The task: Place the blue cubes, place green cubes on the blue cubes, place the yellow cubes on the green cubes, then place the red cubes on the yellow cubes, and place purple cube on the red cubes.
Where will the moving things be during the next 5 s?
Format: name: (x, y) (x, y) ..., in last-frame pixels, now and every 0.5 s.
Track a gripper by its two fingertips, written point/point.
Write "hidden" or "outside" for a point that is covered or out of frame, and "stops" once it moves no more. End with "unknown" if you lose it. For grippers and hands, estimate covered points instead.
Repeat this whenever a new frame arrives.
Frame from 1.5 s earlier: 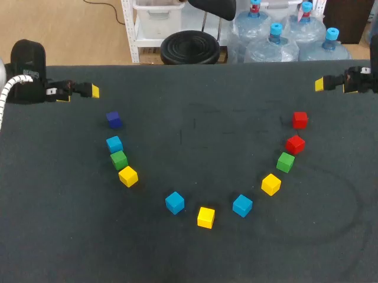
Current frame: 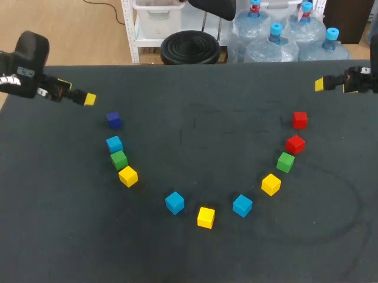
robot's left gripper: (69, 88)/(92, 100) (91, 104)/(104, 126) (122, 111)/(121, 138) (132, 116)/(127, 143) (126, 114)/(120, 142) (152, 132)/(139, 160) (170, 149)/(150, 176) (182, 169)/(156, 191) (183, 179)/(155, 201) (186, 185)/(159, 208) (184, 185)/(158, 209)

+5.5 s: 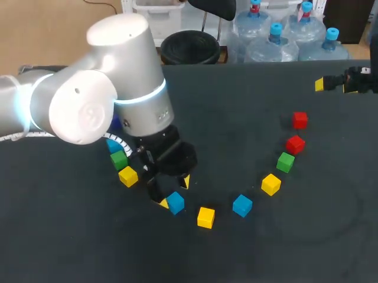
light blue cube: (175, 203) (179, 198) (180, 173) (191, 151) (198, 142) (196, 139) stops
robot's left gripper: (185, 187)/(166, 205) (181, 191)/(173, 199) (178, 168)/(172, 177) (189, 144)/(187, 153) (193, 137)/(194, 145) (192, 132)/(193, 140) stops

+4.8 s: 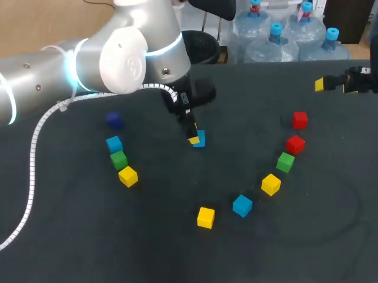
robot's left gripper: (194, 134)/(195, 141) (194, 133)/(195, 140) (194, 130)/(196, 145) (194, 120)/(197, 141) (175, 116)/(183, 137) (145, 128)/(159, 151) (123, 132)/(139, 155) (114, 131)/(127, 153) (109, 126)/(123, 147) (109, 128)/(123, 149) (105, 129)/(117, 149)

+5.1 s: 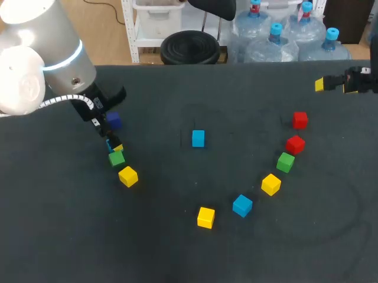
light blue cube: (115, 145) (112, 143) (109, 140) (117, 137) (139, 129) (153, 127) (165, 126) (174, 128) (179, 133) (180, 136) (181, 136)
robot's left gripper: (105, 129)/(117, 149) (105, 127)/(118, 146) (107, 133)/(112, 140) (115, 133)/(119, 139) (140, 122)/(140, 130) (161, 118)/(159, 126) (172, 119)/(170, 127) (179, 122)/(178, 130) (183, 128)/(182, 135) (184, 130)/(183, 137) (184, 131)/(183, 138)

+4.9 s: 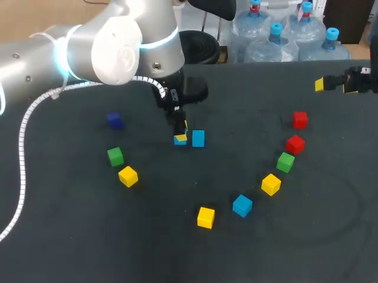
robot's left gripper: (184, 131)/(183, 138) (185, 131)/(184, 138) (185, 132)/(184, 139) (185, 131)/(184, 140) (185, 129)/(184, 140) (186, 116)/(184, 138) (181, 116)/(179, 138) (181, 116)/(179, 138) (180, 115)/(179, 137) (165, 113)/(162, 136) (135, 119)/(133, 143)

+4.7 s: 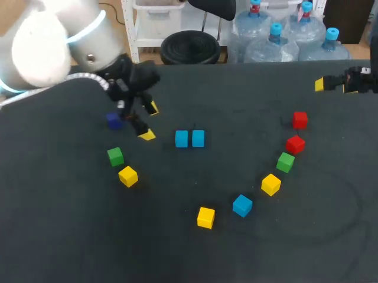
robot's left gripper: (154, 114)/(151, 137) (128, 123)/(128, 148) (126, 126)/(128, 152) stops
robot's right gripper: (318, 88)/(345, 90) (318, 88)/(345, 90) (318, 88)/(345, 90) (297, 109)/(323, 101) (282, 170)/(302, 147) (285, 172)/(302, 147) (274, 184)/(288, 155) (255, 201)/(272, 173) (243, 228)/(257, 195) (243, 223)/(258, 191) (243, 222)/(260, 191)

